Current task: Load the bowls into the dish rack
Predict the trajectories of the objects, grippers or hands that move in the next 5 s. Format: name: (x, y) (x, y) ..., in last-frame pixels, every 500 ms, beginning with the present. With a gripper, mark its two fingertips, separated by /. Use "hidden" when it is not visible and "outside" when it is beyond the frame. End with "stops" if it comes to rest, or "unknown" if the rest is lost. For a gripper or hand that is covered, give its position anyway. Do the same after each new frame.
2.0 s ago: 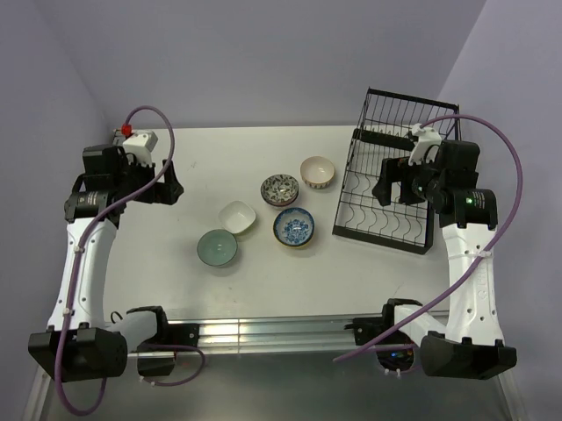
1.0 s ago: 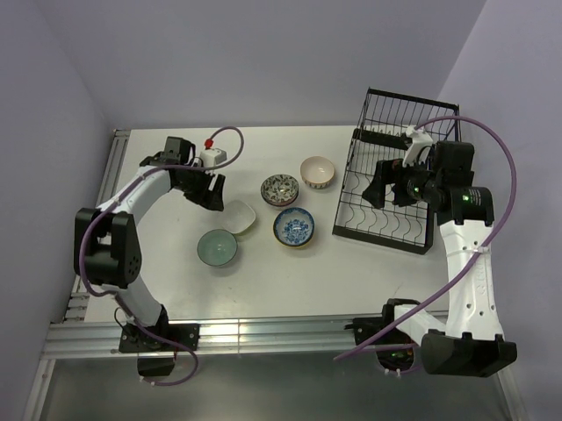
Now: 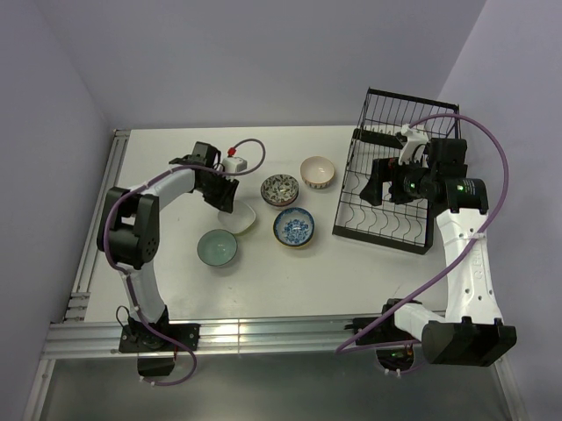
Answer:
lime green square bowl with white inside: (237, 218) (240, 211) (241, 178) (251, 172) (278, 205) (280, 214) stops
robot's left gripper: (227, 208)/(232, 211) (231, 204)/(231, 204) (228, 161)/(228, 161) (236, 149)/(236, 149) (268, 195)/(268, 195) (268, 209)/(268, 209) (269, 198)/(269, 198) stops
robot's right gripper: (361, 194)/(388, 190) (361, 193)/(388, 191) (356, 184)/(381, 180) (341, 186)/(360, 177) (317, 212)/(329, 194) (300, 235)/(306, 208) (288, 233)/(294, 202) (282, 219)/(289, 190) (281, 221)/(288, 193) stops

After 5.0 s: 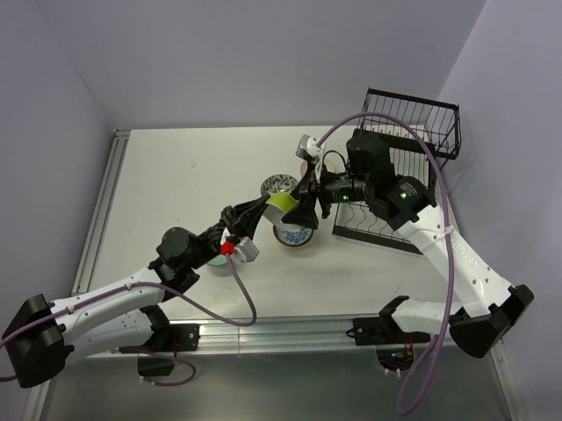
lime green square bowl with white inside: (282, 211) (281, 210) (280, 209) (311, 208) (344, 207) (374, 203) (381, 192) (382, 180) (379, 165) (377, 164) (375, 162)
robot's left gripper: (270, 197)/(270, 197) (270, 195)/(270, 195) (266, 189)/(273, 199) (248, 181)/(269, 209) (238, 166)/(265, 193) (219, 157)/(251, 177) (208, 154)/(242, 170) (198, 151)/(232, 165) (190, 152)/(225, 164) stops
robot's right gripper: (281, 219)/(288, 197) (283, 216)/(289, 199) (285, 215)/(291, 197) (308, 217)/(317, 198) (337, 222)/(346, 204) (367, 212)/(376, 196) (380, 205)/(386, 188) (380, 194)/(385, 178) (377, 178)/(381, 162) (375, 176)/(379, 161) (374, 174)/(378, 159)

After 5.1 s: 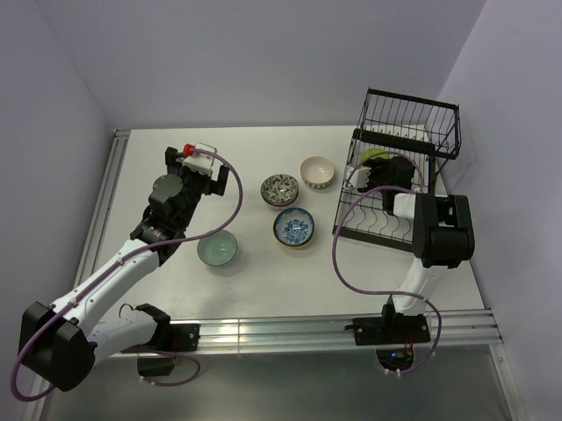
robot's left gripper: (189, 152)/(223, 163) (188, 152)/(222, 163) (188, 152)/(221, 163) (189, 153)/(222, 165) (190, 155)/(223, 167) (192, 155)/(225, 168) (192, 155)/(225, 167) (194, 156)/(226, 169) (196, 159)/(227, 172) (207, 175)/(233, 193) (196, 201)/(218, 219)
robot's right gripper: (374, 173)/(378, 158) (371, 172)/(375, 157) (369, 176)/(374, 153) (369, 184)/(372, 158) (368, 194)/(369, 169) (373, 187)/(373, 187) (376, 192)/(376, 192) (376, 180)/(376, 180) (375, 175)/(375, 174) (373, 187)/(378, 169) (345, 210)/(359, 182)

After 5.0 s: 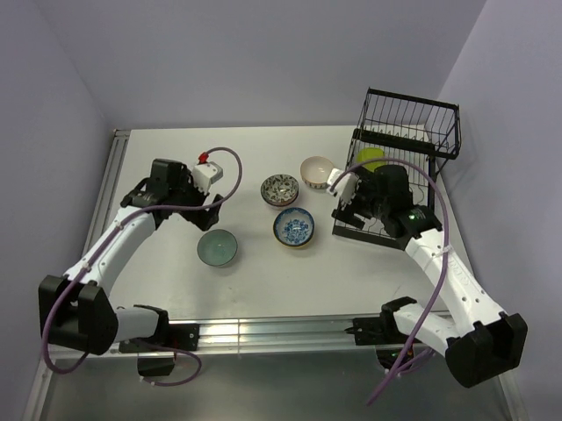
pale grey-green round bowl: (217, 248) (217, 248) (219, 246) (230, 222) (244, 184) (252, 179) (255, 180) (257, 180) (259, 181) (261, 183) (300, 184)
robot's left gripper: (196, 201)/(217, 219) (197, 228)/(210, 243) (208, 238)/(210, 240) (223, 211)/(223, 211) (235, 177)/(235, 177) (245, 176)/(245, 176) (249, 177)/(249, 177) (250, 177)/(251, 177) (252, 178)/(252, 178) (249, 181)/(255, 182) (246, 183)/(256, 185)
robot's right gripper: (345, 210)/(359, 182) (339, 202)/(362, 180) (328, 196)/(353, 181) (310, 191)/(332, 185) (281, 179)/(296, 181) (265, 184)/(280, 190) (260, 180)/(273, 187) (259, 177)/(269, 185) (260, 180)/(269, 187) (262, 183)/(270, 189) (302, 184)/(313, 187)

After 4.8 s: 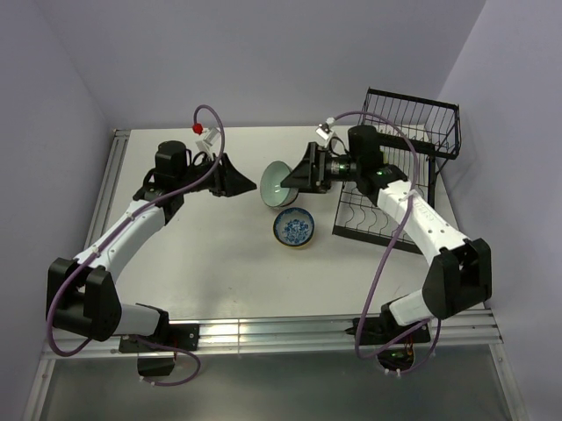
pale grey-green round bowl: (278, 184) hidden hidden hidden hidden (402, 170) (401, 165) stops
robot's left gripper: (247, 184)/(256, 185) (242, 183)/(255, 186) (236, 179)/(253, 184) (227, 176)/(248, 180) (216, 174)/(237, 174) (215, 177)/(236, 176) stops
robot's right gripper: (281, 183)/(291, 188) (333, 202)/(349, 196) (378, 212)/(398, 200) (394, 206)/(410, 188) (398, 196)/(410, 177) (402, 188)/(412, 169) (404, 183)/(414, 164) (406, 175)/(417, 154) (404, 186)/(413, 162) (406, 179)/(411, 168) (410, 174)/(410, 172)

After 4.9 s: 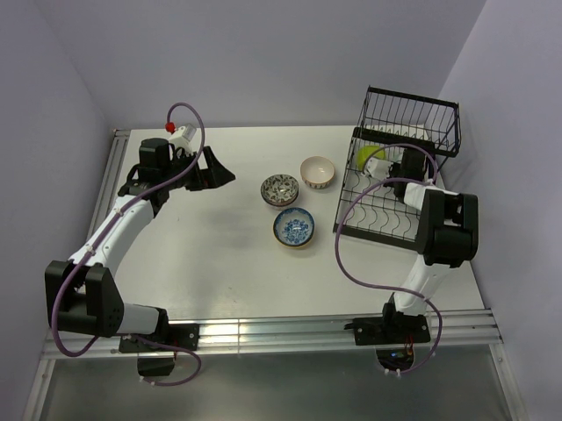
cream bowl with dark stripes: (317, 173) (317, 173) (317, 173) (317, 173) (317, 173) (317, 173) (317, 174) (316, 176) (315, 172) (310, 141) (321, 156)
robot's left gripper: (213, 179)/(234, 176) (213, 182)/(233, 180) (214, 186)/(234, 192) (278, 145)/(292, 163) (296, 149)/(311, 163) (296, 159)/(310, 172) (298, 164)/(308, 173) (304, 168)/(306, 170) (307, 168)/(307, 168) (298, 138)/(298, 138) (312, 158)/(312, 158)
robot's right gripper: (410, 174)/(410, 172) (408, 180)/(408, 179) (376, 181)/(380, 176) (359, 191)/(378, 179) (352, 185)/(381, 174) (351, 184)/(380, 175) (351, 185)/(379, 175) (349, 185)/(377, 177) (349, 180)/(378, 173) (344, 172)/(371, 173) (335, 179)/(354, 191)

